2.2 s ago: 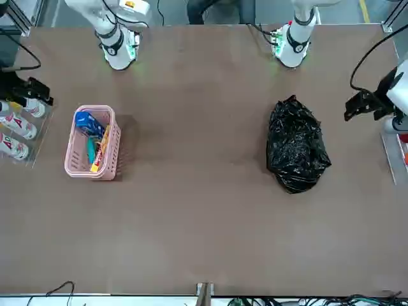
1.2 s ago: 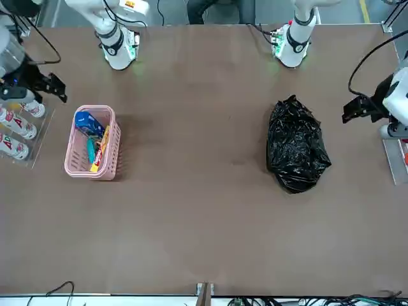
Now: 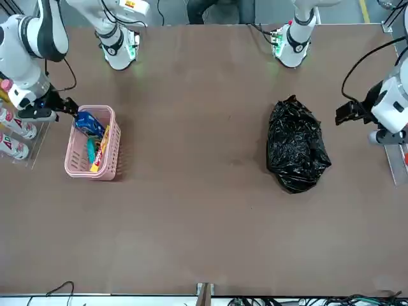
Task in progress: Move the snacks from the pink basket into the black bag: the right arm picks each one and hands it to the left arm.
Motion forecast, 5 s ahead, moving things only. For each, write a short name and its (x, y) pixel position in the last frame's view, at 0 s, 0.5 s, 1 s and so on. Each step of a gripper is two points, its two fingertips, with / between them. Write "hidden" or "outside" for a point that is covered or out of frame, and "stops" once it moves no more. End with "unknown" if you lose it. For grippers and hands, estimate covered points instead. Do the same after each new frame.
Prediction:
left gripper: (79, 113)/(76, 117) (83, 112)/(79, 119) (87, 113)/(82, 121) (90, 114)/(84, 123) (92, 115)/(86, 124) (94, 115)/(87, 125) (95, 116)/(89, 126) (94, 117)/(89, 125) (93, 117)/(89, 125) stops

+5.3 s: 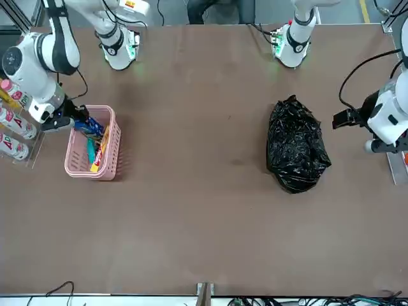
blue cookie box: (89, 126) (80, 122) (71, 119) (84, 118) (99, 119) (123, 125) (156, 134) (192, 134) (213, 131) (225, 127) (229, 122)
left gripper: (89, 115)/(85, 124) (80, 114)/(77, 122) (71, 110)/(68, 118) (82, 110)/(80, 118) (93, 112)/(90, 120) (110, 119)/(108, 128) (141, 127)/(138, 136) (177, 123)/(173, 132) (200, 118)/(195, 127) (212, 114)/(208, 123) (217, 110)/(212, 119)
right gripper: (332, 123)/(334, 129) (335, 127)/(337, 133) (339, 132)/(340, 138) (338, 132)/(340, 138) (329, 132)/(331, 138) (311, 138)/(314, 144) (288, 145)/(292, 152) (269, 146)/(274, 154) (256, 148)/(263, 157) (249, 144)/(254, 156) (245, 134)/(248, 149)

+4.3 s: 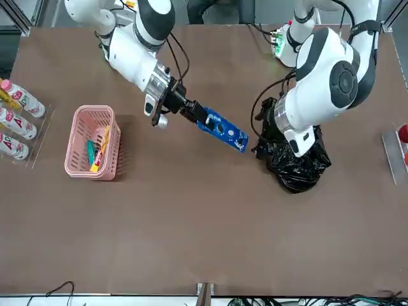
blue cookie box: (222, 129) (228, 124) (231, 120) (233, 118) (236, 117) (244, 118) (259, 124) (276, 131) (293, 138) (292, 148) (292, 158)
left gripper: (210, 116)/(205, 125) (216, 111)/(211, 120) (219, 108)/(214, 117) (222, 105)/(216, 114) (222, 103)/(216, 114) (221, 101)/(215, 115) (204, 113)/(200, 125) (184, 127)/(180, 137) (163, 142)/(161, 149) (132, 146)/(130, 153) (105, 149)/(104, 156)
right gripper: (251, 149)/(258, 158) (246, 136)/(250, 152) (242, 129)/(244, 146) (240, 124)/(240, 141) (241, 122)/(239, 138) (251, 123)/(248, 137) (265, 126)/(263, 140) (281, 130)/(280, 143) (297, 133)/(296, 146) (296, 143)/(295, 156) (296, 152)/(295, 166)

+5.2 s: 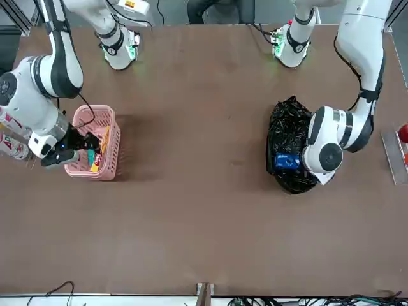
left gripper: (101, 147)/(99, 154) (96, 135)/(94, 141) (93, 133)/(91, 138) (101, 137)/(98, 142) (107, 145)/(102, 150) (106, 147)/(101, 152) (106, 149)/(101, 154) (106, 150)/(99, 156) stops
right gripper: (298, 154)/(297, 171) (305, 153)/(305, 170) (298, 136)/(302, 150) (312, 133)/(317, 140) (323, 112)/(325, 122) (331, 117)/(333, 129) (326, 115)/(328, 128) (328, 115)/(330, 128) (329, 114)/(331, 127) (330, 113)/(332, 125) (331, 112)/(332, 124)

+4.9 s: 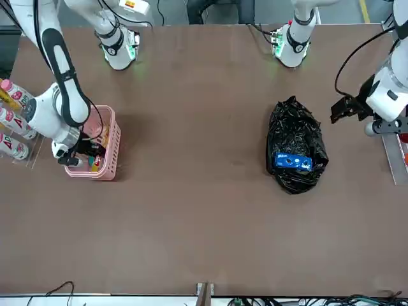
right gripper: (331, 112)/(332, 124) (332, 112)/(333, 124) (338, 117)/(339, 126) (341, 121)/(343, 128) (341, 122)/(343, 128) stops

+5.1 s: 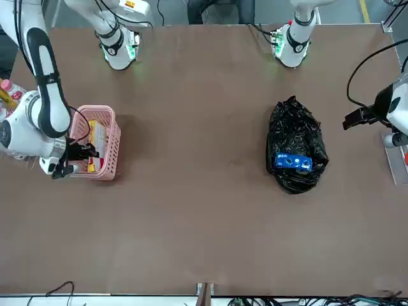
yellow snack box: (96, 146) (93, 143) (89, 139) (88, 136) (88, 134) (88, 129) (91, 124) (111, 123) (132, 125) (160, 129) (184, 130)
left gripper: (99, 153)/(96, 157) (95, 150)/(93, 154) (92, 147)/(89, 150) (91, 143)/(88, 148) (91, 140)/(89, 144) (91, 135)/(89, 139) (94, 131)/(91, 136) (112, 132)/(109, 137) (132, 134)/(128, 139) (157, 138)/(152, 143) (180, 140)/(175, 144)
right gripper: (342, 124)/(345, 130) (342, 124)/(345, 130) (342, 124)/(345, 130) (342, 124)/(345, 130) (342, 124)/(345, 130) (342, 124)/(344, 130) (337, 125)/(339, 131) (321, 133)/(323, 139) (305, 139)/(307, 147) (288, 130)/(291, 140) (281, 113)/(286, 124)

